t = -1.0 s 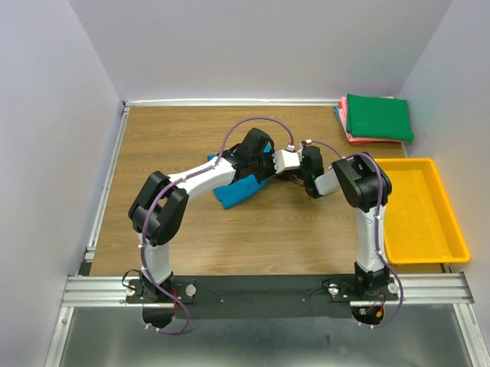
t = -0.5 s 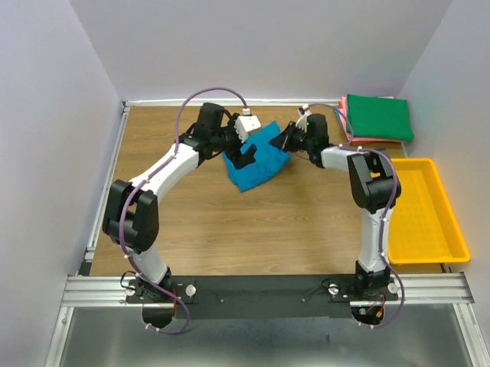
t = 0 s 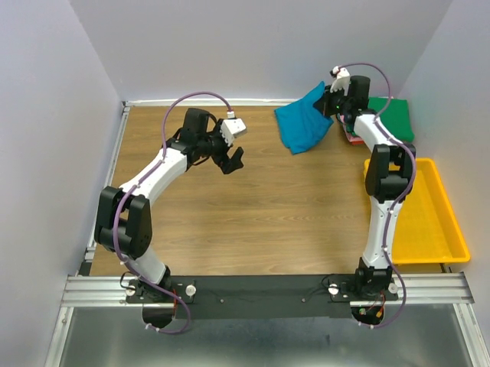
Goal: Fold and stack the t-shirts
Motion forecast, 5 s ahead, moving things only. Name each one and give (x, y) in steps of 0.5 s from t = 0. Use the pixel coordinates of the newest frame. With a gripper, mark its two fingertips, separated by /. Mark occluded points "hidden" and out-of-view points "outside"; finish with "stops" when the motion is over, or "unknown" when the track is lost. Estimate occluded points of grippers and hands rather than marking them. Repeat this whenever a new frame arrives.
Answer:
folded blue t-shirt: (304, 121) (315, 117) (326, 108) (332, 96) (340, 91) (353, 92) (365, 97) (372, 110) (375, 112) stops
robot's left gripper: (232, 146)/(243, 165) (232, 146)/(243, 165) (233, 147)/(244, 166) (233, 147)/(244, 166) (233, 148)/(244, 166) (233, 149)/(244, 168) (234, 151)/(245, 169) (234, 154)/(244, 171) (233, 154)/(244, 172) (214, 145)/(228, 161) (194, 147)/(211, 164)
robot's right gripper: (313, 106)/(313, 106) (326, 100)/(326, 100) (332, 93)/(332, 93) (338, 81)/(338, 81) (345, 77)/(345, 77) (357, 77)/(357, 77) (380, 81)/(380, 81) (389, 94)/(389, 94) (388, 97)/(408, 88) (391, 86)/(416, 78) (332, 133)/(352, 125)

